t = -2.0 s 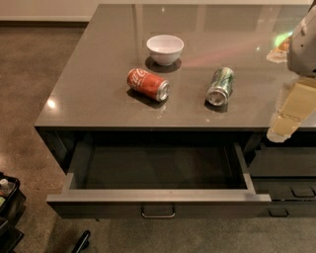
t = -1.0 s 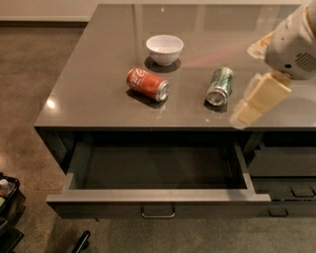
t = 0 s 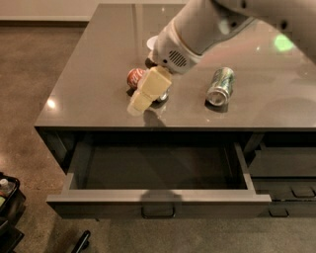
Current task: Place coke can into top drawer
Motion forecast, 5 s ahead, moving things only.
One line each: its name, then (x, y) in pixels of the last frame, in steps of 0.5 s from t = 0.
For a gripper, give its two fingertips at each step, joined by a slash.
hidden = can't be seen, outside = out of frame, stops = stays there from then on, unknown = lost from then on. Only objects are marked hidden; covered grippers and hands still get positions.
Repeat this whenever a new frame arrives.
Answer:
red coke can: (148, 85) (148, 85) (148, 85) (148, 85) (148, 85) (147, 86) (145, 87) (145, 87) (145, 87) (159, 90) (177, 100)
robot gripper: (133, 111)/(151, 56) (135, 109)/(153, 56) (141, 101)/(160, 56) (135, 95)/(151, 60) (132, 100)/(149, 63) (132, 103)/(149, 69) (133, 98)/(146, 75) (134, 96)/(145, 76) (135, 96)/(145, 76) (147, 97)/(160, 77) (162, 106)/(176, 84)

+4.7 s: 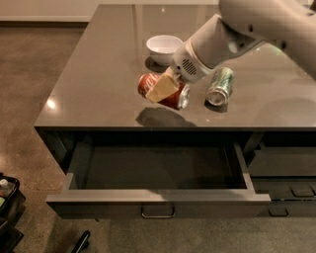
red coke can: (164, 91) (184, 104) (187, 116) (182, 129) (185, 153) (189, 167) (191, 170) (190, 168) (184, 165) (181, 165) (181, 165)
robot gripper: (151, 98)/(165, 77) (167, 110)/(182, 87) (169, 123)/(184, 98) (166, 136)/(180, 112) (167, 159)/(181, 136) (173, 172)/(185, 152) (176, 174)/(188, 156) (175, 170)/(187, 154) (170, 166)/(181, 152) (168, 166)/(178, 152) (168, 166)/(178, 153)

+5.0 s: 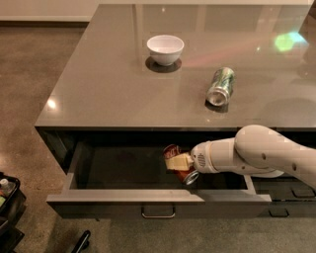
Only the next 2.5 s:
red coke can: (181, 165) (183, 167) (184, 168) (184, 168) (183, 168) (181, 175)
robot gripper: (168, 166)/(178, 153) (170, 167)/(180, 155) (171, 168)/(182, 157) (171, 168)/(182, 157) (170, 168)/(181, 156) (163, 170)/(176, 152)

